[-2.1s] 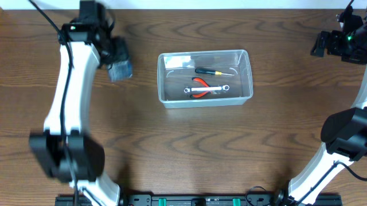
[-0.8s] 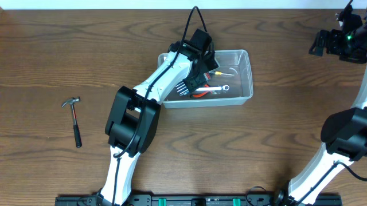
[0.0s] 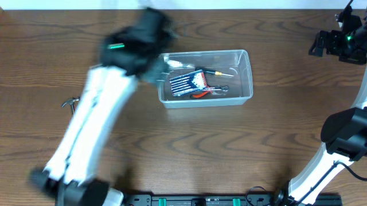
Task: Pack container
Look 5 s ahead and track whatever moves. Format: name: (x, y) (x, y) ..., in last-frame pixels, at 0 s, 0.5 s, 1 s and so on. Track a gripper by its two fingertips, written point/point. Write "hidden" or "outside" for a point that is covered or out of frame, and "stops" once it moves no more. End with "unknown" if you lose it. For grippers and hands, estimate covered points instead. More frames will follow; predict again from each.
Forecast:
robot's left gripper: (127, 52)/(154, 72) (29, 97)/(62, 81) (48, 121)/(75, 110) (59, 111)/(86, 105) (65, 115)/(90, 109) (65, 114)/(90, 107) (68, 113)/(85, 108) (65, 112)/(81, 106) (67, 111)/(77, 107) (71, 110)/(74, 109) (72, 109)/(73, 109)
robot's right gripper: (310, 53)/(340, 59) (310, 53)/(340, 59) (310, 54)/(339, 60) (310, 58)/(340, 64) (310, 60)/(341, 67) (310, 61)/(340, 67) stops

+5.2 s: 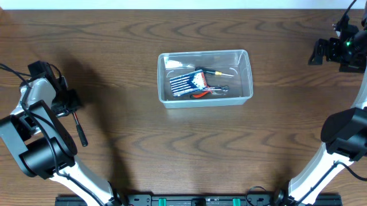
small claw hammer with black grip: (77, 121) (85, 109) hidden hidden hidden (194, 102) stops
robot's left gripper: (73, 110)/(74, 110) (86, 91)/(87, 91) (162, 52)/(162, 52) (214, 73)/(214, 73) (210, 81)/(211, 90) (200, 64)/(209, 89) (100, 38)/(132, 52) (58, 75)/(93, 72) (85, 110)/(116, 107) (98, 117)/(131, 122) (93, 118)/(127, 122)
robot's right gripper: (310, 63)/(340, 70) (309, 65)/(339, 72) (309, 66)/(340, 72) (309, 66)/(339, 72) (309, 66)/(340, 72) (309, 61)/(339, 67) (311, 50)/(341, 55) (290, 40)/(319, 41) (290, 53)/(325, 50) (273, 117)/(308, 110) (268, 130)/(300, 125)

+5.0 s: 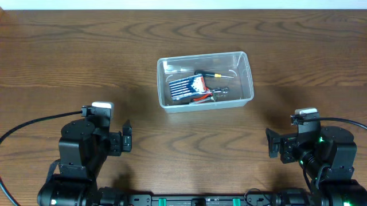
robot's left gripper: (93, 118)/(127, 122) (92, 118)/(127, 122) (92, 118)/(127, 122) (92, 118)/(127, 122) (92, 118)/(127, 122) (92, 118)/(127, 122) (91, 119)/(126, 123) (80, 129)/(116, 127) (85, 114)/(119, 112) (96, 117)/(127, 115) (99, 116)/(130, 116)
robot's right gripper: (268, 130)/(300, 125) (268, 130)/(300, 125) (280, 134)/(318, 130) (264, 116)/(298, 109) (261, 119)/(292, 112) stops

